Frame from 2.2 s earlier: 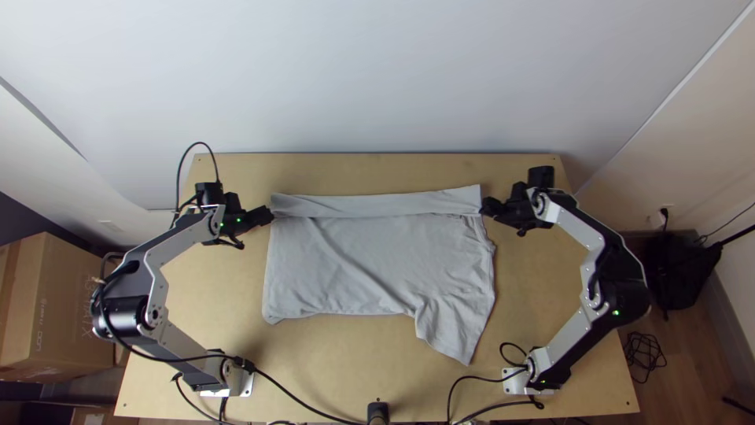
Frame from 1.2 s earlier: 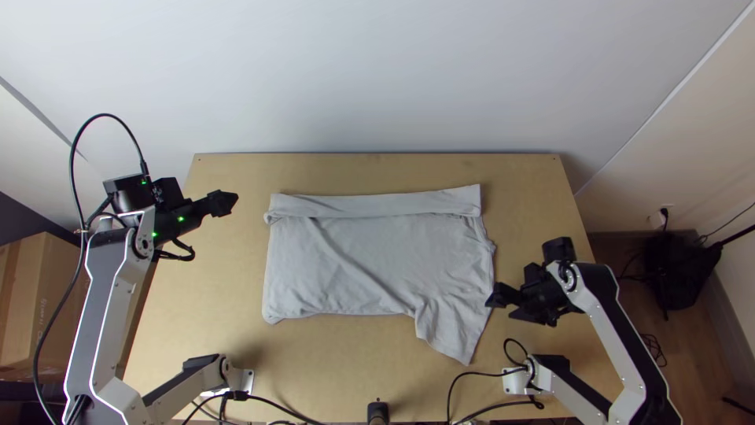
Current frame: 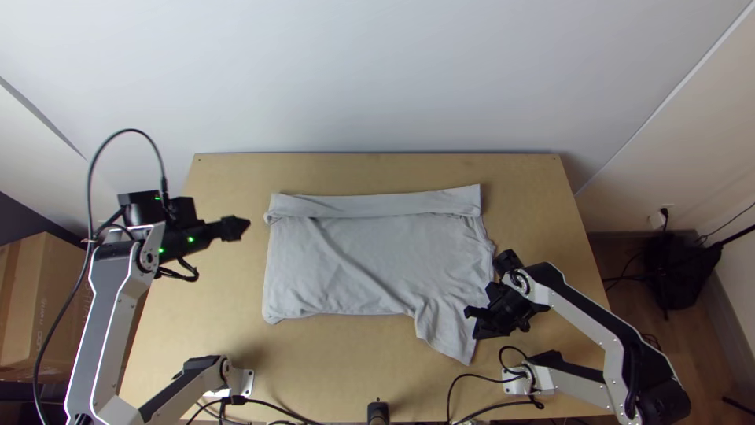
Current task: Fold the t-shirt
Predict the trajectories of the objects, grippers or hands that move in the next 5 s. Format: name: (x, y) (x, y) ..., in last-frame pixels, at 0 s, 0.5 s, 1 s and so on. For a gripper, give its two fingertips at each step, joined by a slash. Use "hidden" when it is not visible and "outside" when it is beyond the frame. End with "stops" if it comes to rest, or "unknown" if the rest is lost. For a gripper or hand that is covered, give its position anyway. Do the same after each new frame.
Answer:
grey t-shirt: (385, 261) (385, 261) (385, 261) (384, 258) (383, 256) (382, 251) (380, 239) (379, 229) (379, 225) stops
robot's left gripper: (225, 228)/(254, 223) (229, 304)/(258, 312) (248, 315)/(275, 325) (254, 313)/(281, 323) (252, 304)/(279, 314) (245, 281)/(273, 292) (247, 257)/(276, 267) (250, 220)/(279, 228) (253, 200)/(281, 207) (260, 201)/(286, 206) (254, 203)/(278, 199)
robot's right gripper: (459, 335)/(488, 341) (458, 334)/(487, 338) (458, 332)/(488, 337) (459, 328)/(488, 333) (475, 310)/(503, 320) (480, 285)/(508, 292) (475, 244)/(503, 249) (470, 209)/(498, 215) (465, 184)/(492, 190) (459, 178)/(484, 186) (477, 159)/(501, 172)

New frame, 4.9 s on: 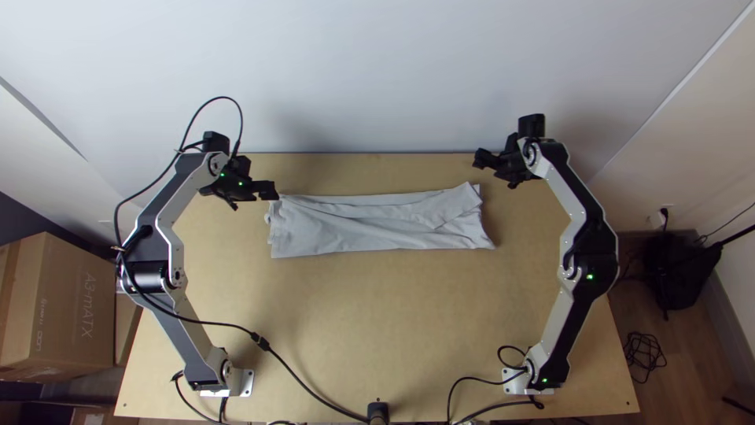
grey t-shirt: (379, 222) (379, 222) (379, 222) (365, 223) (347, 221) (311, 207) (332, 208) (349, 216) (358, 222) stops
robot's left gripper: (255, 200)/(280, 199) (256, 212)/(277, 204) (267, 217)/(286, 208) (282, 217)/(303, 210) (239, 223)/(260, 211) (214, 168)/(240, 162) (296, 167)/(324, 167) (351, 198)/(379, 199) (389, 215)/(416, 218) (377, 181)/(406, 180) (311, 145)/(341, 137)
robot's right gripper: (471, 162)/(496, 173) (481, 139)/(488, 165) (484, 130)/(487, 159) (483, 129)/(487, 157) (483, 133)/(486, 162) (485, 135)/(488, 164) (511, 136)/(511, 165) (520, 154)/(519, 183) (505, 188)/(506, 214) (440, 224)/(454, 241) (398, 228)/(417, 241)

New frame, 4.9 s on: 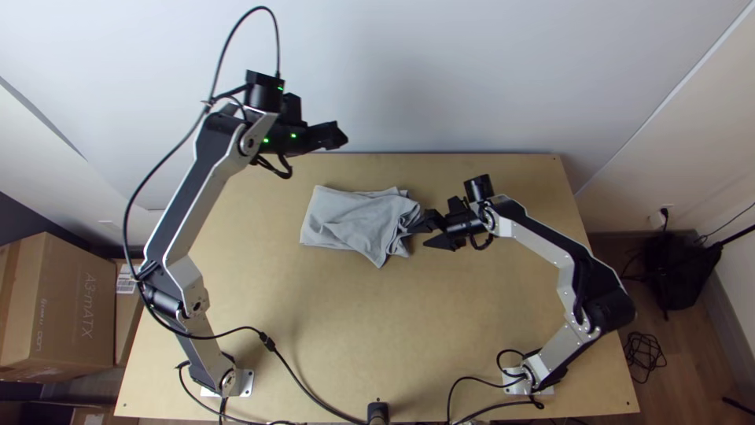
grey t-shirt: (359, 223) (359, 223) (410, 209) (462, 194) (513, 179) stops
robot's left gripper: (322, 147)/(352, 141) (273, 132)/(303, 120) (258, 132)/(288, 118) (255, 134)/(285, 119) (251, 133)/(281, 118) (241, 130)/(272, 114) (172, 114)/(207, 95) (126, 152)/(164, 133) (143, 222)/(181, 208) (173, 263)/(208, 252) (197, 260)/(232, 256)
robot's right gripper: (404, 231)/(423, 244) (382, 217)/(401, 228) (375, 216)/(395, 225) (441, 183)/(456, 199) (532, 179)/(540, 202) (588, 165)/(599, 188) (650, 86)/(686, 102) (590, 123)/(651, 120) (567, 223)/(621, 217) (540, 242)/(584, 239) (508, 251)/(543, 247)

